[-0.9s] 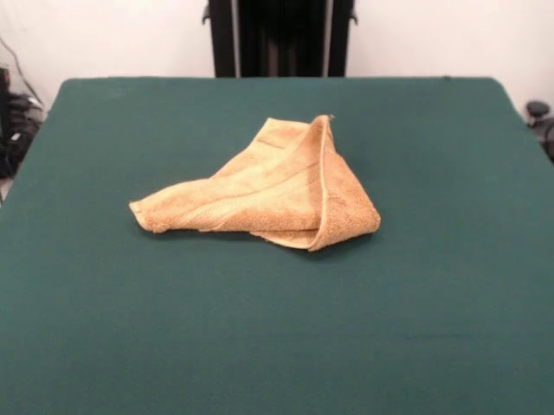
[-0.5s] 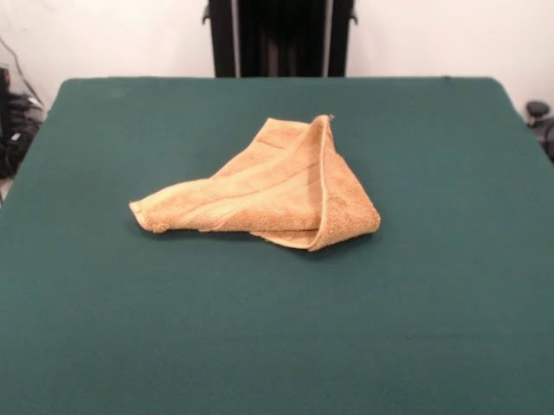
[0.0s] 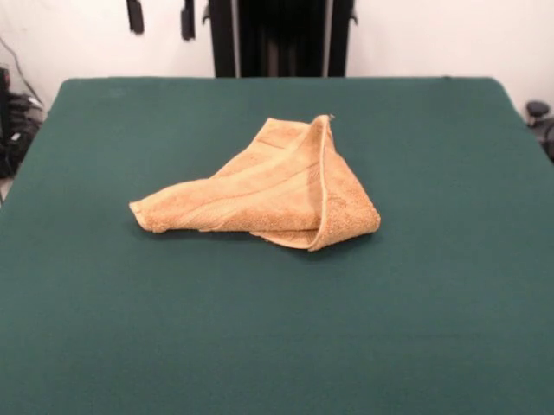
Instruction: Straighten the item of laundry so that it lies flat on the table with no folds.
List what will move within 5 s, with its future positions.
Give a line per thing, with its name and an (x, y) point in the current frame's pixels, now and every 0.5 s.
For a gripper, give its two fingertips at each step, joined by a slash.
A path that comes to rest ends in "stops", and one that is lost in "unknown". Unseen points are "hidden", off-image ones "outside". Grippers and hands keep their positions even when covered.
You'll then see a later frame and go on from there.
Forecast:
gripper: (182, 45)/(145, 41) (201, 111)/(166, 109) (216, 154)/(182, 154) (271, 176)/(238, 179) (330, 182)/(299, 186) (335, 186)/(303, 190) (324, 206)/(291, 210) (329, 231)/(297, 235) (327, 235)/(294, 238) (349, 232)/(315, 234) (387, 231)/(353, 234)

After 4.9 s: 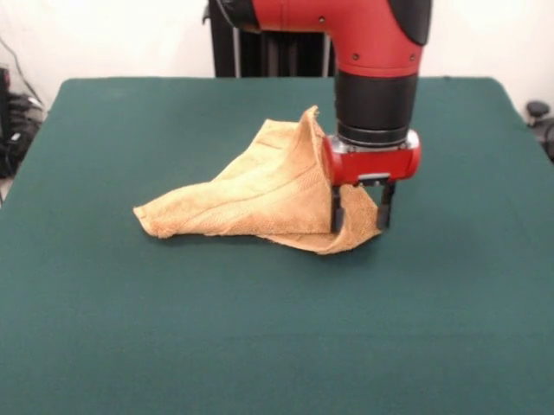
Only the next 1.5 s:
gripper: (382, 231)/(348, 234) (397, 232)/(362, 235) (401, 231)/(366, 233) (384, 232)/(384, 232)

